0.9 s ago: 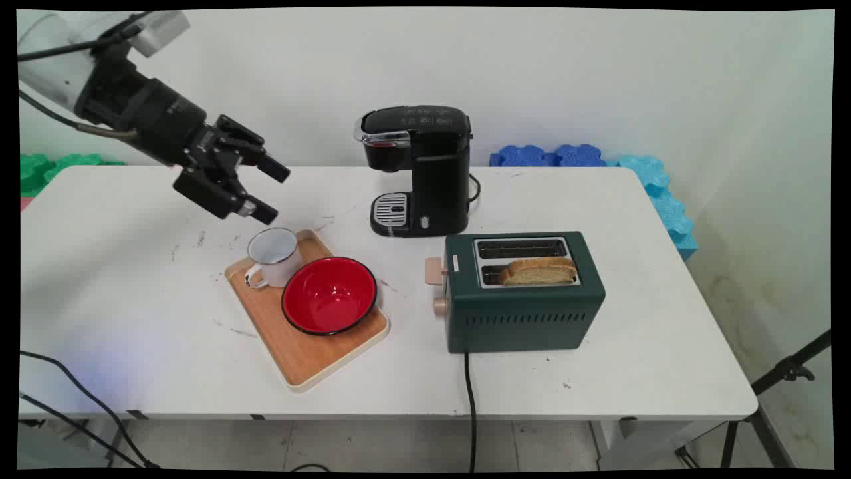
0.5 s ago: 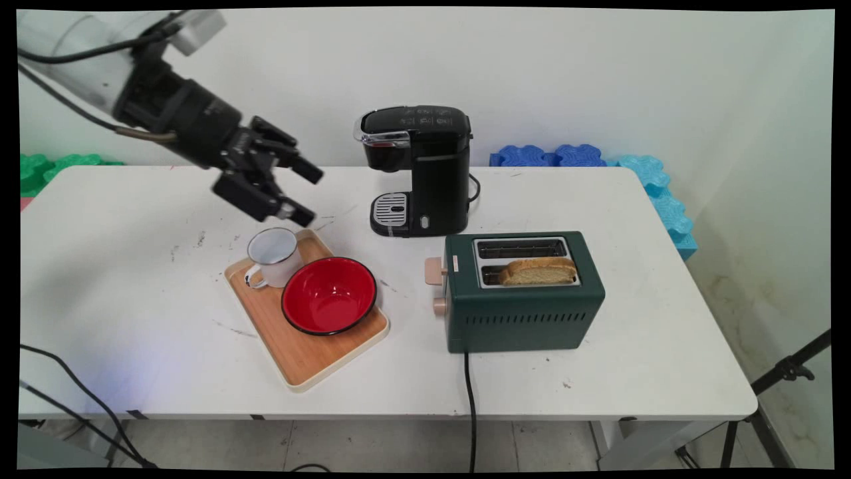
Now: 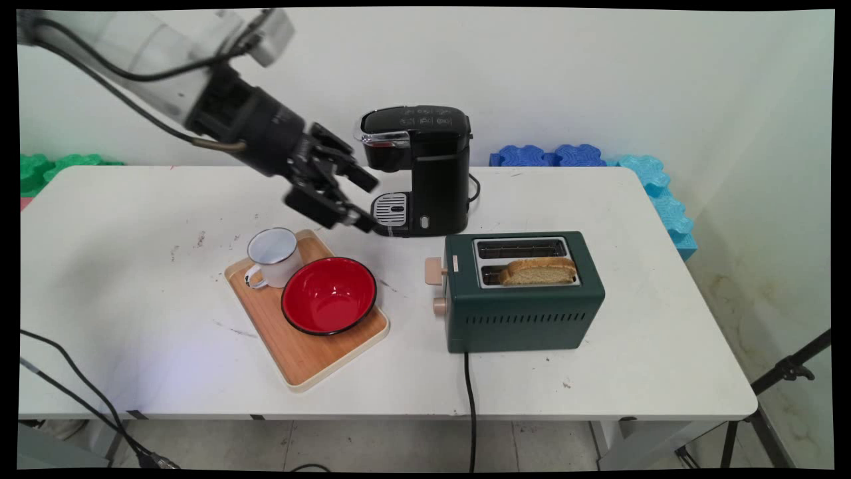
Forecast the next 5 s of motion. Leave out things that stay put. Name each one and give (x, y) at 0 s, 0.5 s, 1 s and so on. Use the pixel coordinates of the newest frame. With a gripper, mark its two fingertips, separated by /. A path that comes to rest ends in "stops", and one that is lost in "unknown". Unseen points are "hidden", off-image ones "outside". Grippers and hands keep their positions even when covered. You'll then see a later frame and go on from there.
beige toaster lever: (433, 270) (433, 270) (433, 270) (433, 270) (433, 270) (433, 270) (434, 273) (435, 278) (435, 282) stops
black robot gripper: (372, 226)/(376, 186) (400, 226)/(402, 217) (406, 240)/(410, 234) (412, 253)/(416, 248) (419, 262)/(424, 257) (428, 267)/(432, 261) (433, 271)/(437, 266) (435, 277)/(440, 272) (436, 281)/(441, 276) stops

